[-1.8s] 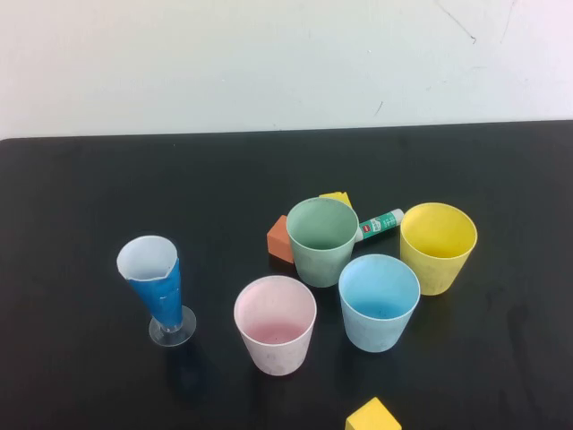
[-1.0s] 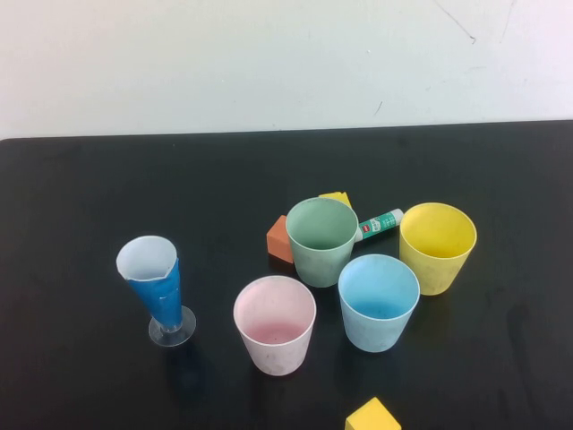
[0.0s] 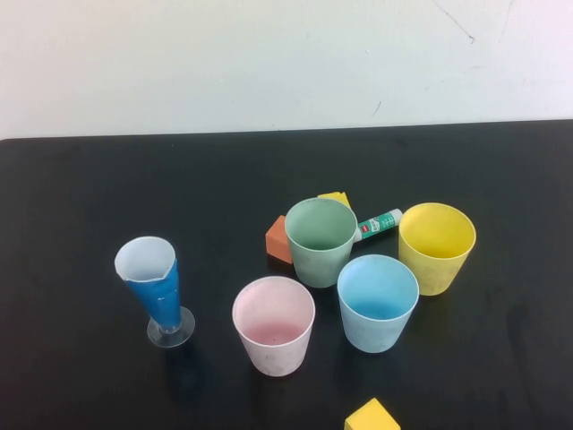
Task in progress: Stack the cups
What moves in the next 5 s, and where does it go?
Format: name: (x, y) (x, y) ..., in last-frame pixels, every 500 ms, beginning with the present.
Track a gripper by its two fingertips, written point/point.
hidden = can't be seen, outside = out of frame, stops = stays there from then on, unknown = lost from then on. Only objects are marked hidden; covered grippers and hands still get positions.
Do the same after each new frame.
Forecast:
pink cup: (275, 324) (275, 324) (275, 324) (275, 324) (272, 317) (278, 231) (312, 202) (320, 221) (321, 228) stops
robot's left gripper: outside (33, 323)/(33, 323) (184, 270)/(184, 270) (246, 282)/(284, 304) (272, 309)/(280, 313) (270, 219)/(271, 220) (314, 172)/(315, 172) (320, 184)/(331, 187) (311, 161)/(327, 167) (257, 175)/(257, 176) (162, 293)/(162, 293)

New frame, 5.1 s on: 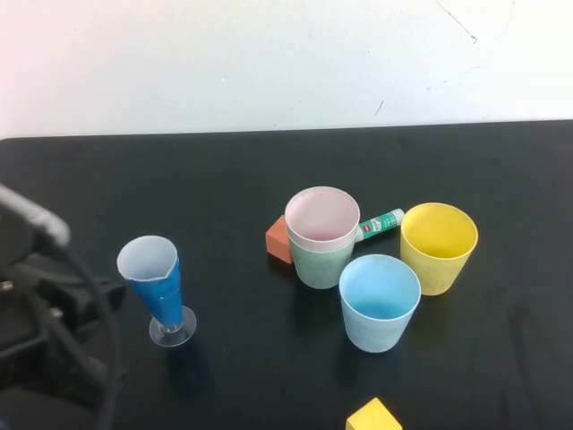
yellow cup: (438, 248) (438, 248) (438, 248) (435, 237) (421, 178) (397, 190) (386, 240) (388, 273) (388, 299) (409, 181) (381, 157)
light blue cup: (379, 302) (379, 302) (379, 302) (379, 302) (379, 302) (379, 302) (379, 302) (381, 305) (386, 309) (405, 191) (377, 166)
robot's left gripper: (139, 291)/(139, 291) (110, 337)/(111, 337) (107, 347)/(108, 347) (106, 339)/(106, 339) (106, 339)/(106, 339) (105, 331)/(105, 331) (109, 350)/(110, 350) (114, 333)/(114, 333) stops
robot's right gripper: outside (544, 169)/(544, 169) (468, 190)/(483, 170) (428, 249)/(435, 236) (451, 135)/(453, 132) (387, 199)/(388, 196) (379, 245)/(380, 243) (390, 272)/(399, 252) (388, 307)/(396, 290) (397, 180)/(407, 160) (343, 194)/(352, 178)

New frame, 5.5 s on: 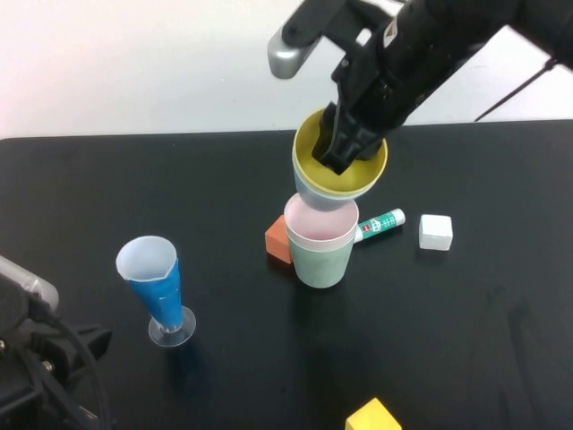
yellow cup: (339, 156) (337, 185) (334, 214) (323, 212) stops
light blue cup: (336, 165) (333, 194) (330, 224) (322, 222) stops
robot's left gripper: (121, 336)/(121, 336) (117, 348)/(118, 348) (114, 358)/(115, 358) (114, 354)/(114, 355) (46, 390)/(47, 390) outside outside stops
robot's right gripper: (325, 161)/(335, 144) (328, 192)/(348, 164) (333, 222)/(352, 194) (351, 134)/(368, 110) (407, 99)/(411, 91) outside (554, 339)/(554, 339) outside outside outside outside

